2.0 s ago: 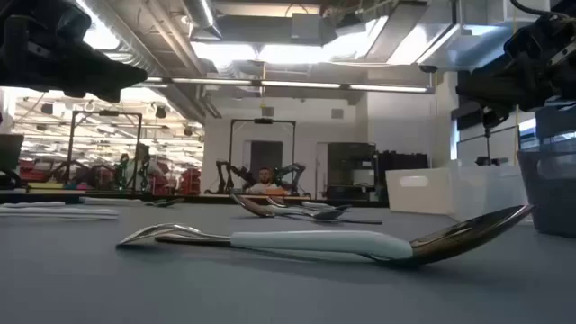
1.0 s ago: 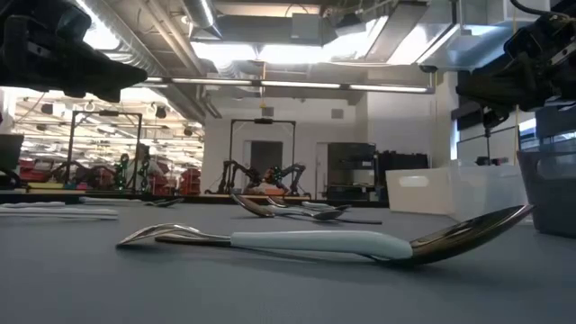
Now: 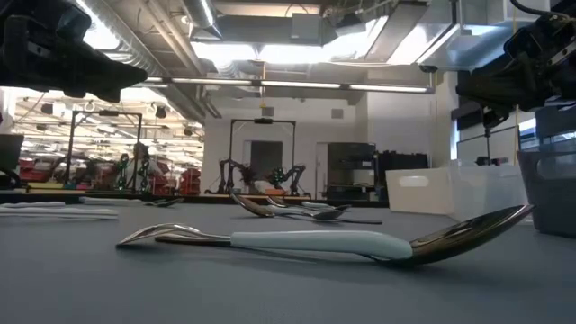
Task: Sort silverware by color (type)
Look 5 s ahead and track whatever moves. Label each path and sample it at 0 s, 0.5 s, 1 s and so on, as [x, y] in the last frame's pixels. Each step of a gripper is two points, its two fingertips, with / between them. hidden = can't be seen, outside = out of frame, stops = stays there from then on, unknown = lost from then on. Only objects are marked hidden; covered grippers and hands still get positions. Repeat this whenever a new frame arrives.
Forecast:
small silver spoon: [305, 212] [305, 212] [305, 212] [305, 212] [305, 212] [305, 212] [305, 212] [305, 213] [304, 213] [311, 213] [327, 200]
robot's left gripper: [144, 74]/[144, 74] [144, 74]/[144, 74] [144, 74]/[144, 74] [146, 76]/[146, 76] [150, 48]/[150, 47] [142, 13]/[142, 13] stops
robot's right gripper: [458, 91]/[458, 92] [458, 91]/[458, 92] [457, 74]/[457, 75] [447, 54]/[447, 55] [405, 79]/[405, 79] [329, 105]/[329, 105] [299, 168]/[306, 172] [286, 201]/[296, 205] [289, 206]/[298, 209] [290, 221]/[296, 221] [297, 214]/[297, 214]

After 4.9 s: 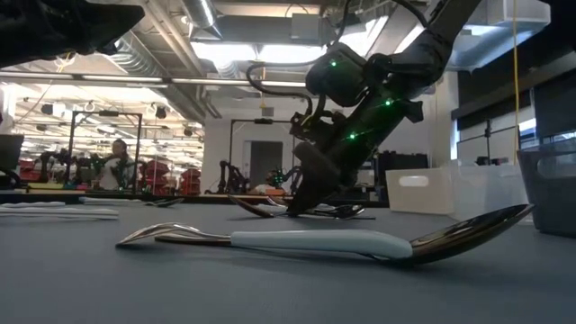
small silver spoon: [321, 212] [348, 155] [369, 110] hidden hidden hidden hidden hidden hidden hidden hidden
robot's right gripper: [295, 220]/[296, 219] [309, 155]/[310, 155] [360, 108]/[361, 108] [409, 143]/[410, 143] [423, 169]/[424, 169] [413, 177]/[414, 176] [415, 172]/[417, 172] [402, 166]/[410, 166] [380, 148]/[386, 149] [336, 135]/[337, 139] [305, 186]/[307, 187]

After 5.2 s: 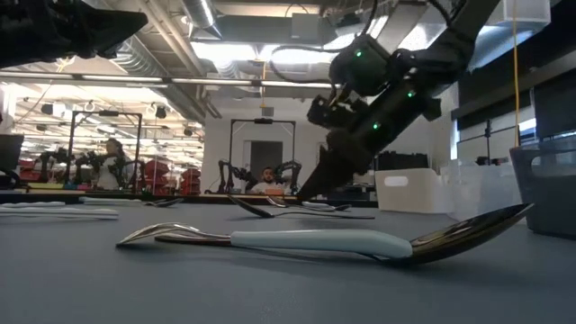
large silver spoon: [296, 212] [297, 212] [305, 194] [344, 150] [417, 106] [470, 128] [502, 153] hidden hidden hidden hidden
robot's right gripper: [299, 198]/[302, 198] [303, 217]/[303, 216] [306, 211]/[306, 211] [337, 138]/[337, 138] [417, 102]/[417, 102] [484, 126]/[484, 126] [507, 145]/[507, 145] [516, 169]/[516, 169] [505, 169]/[510, 170] [413, 75]/[416, 84] [365, 134]/[373, 138]

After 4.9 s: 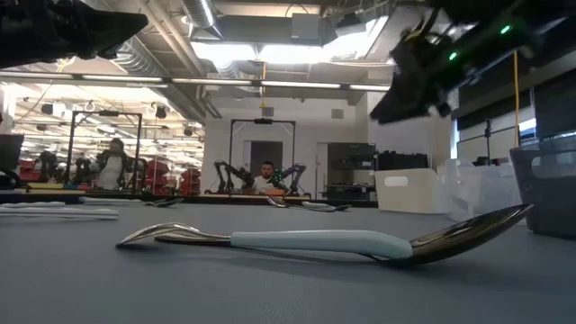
silver fork: [301, 206] [301, 206] [301, 206] [301, 206] [301, 206] [300, 206] [299, 205] [298, 207] [298, 207] [299, 201] [307, 171]
robot's right gripper: [370, 119]/[377, 123] [328, 149]/[342, 153] [296, 163]/[310, 166] [294, 191]/[308, 193] [300, 208]/[312, 209] [308, 221]/[309, 221] [305, 205]/[305, 205] [306, 160]/[306, 160] [290, 189]/[297, 189] [295, 211]/[301, 211] [298, 219]/[299, 219]

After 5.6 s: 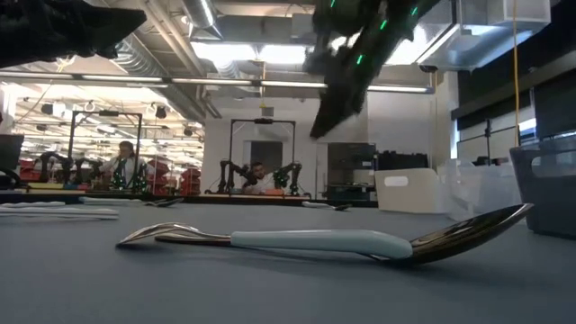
silver fork: [316, 136] [387, 105] [469, 126] [502, 162] hidden hidden hidden hidden hidden hidden hidden
robot's right gripper: [313, 139]/[314, 139] [381, 108]/[381, 108] [475, 128]/[475, 128] [509, 163]/[509, 163] [511, 170]/[513, 171] [414, 71]/[413, 87] [349, 126]/[356, 132] [324, 168]/[334, 170] [317, 189]/[327, 191] [314, 182]/[323, 183] [313, 194]/[324, 195]

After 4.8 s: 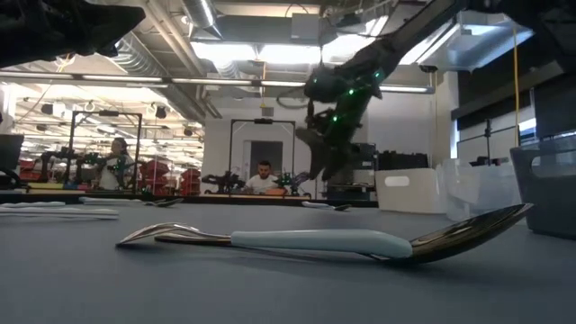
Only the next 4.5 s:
small spoon with pale handle: [326, 206] [324, 206] [322, 206] [317, 178] [345, 113] [394, 98] [422, 122] [427, 134] [427, 135] hidden
robot's right gripper: [312, 178]/[323, 180] [317, 205]/[327, 205] [321, 206]/[321, 206] [314, 181]/[314, 181] [332, 111]/[332, 111] [390, 88]/[390, 88] [425, 126]/[426, 126] [424, 135]/[425, 135] [425, 136]/[425, 136] [420, 140]/[420, 140]

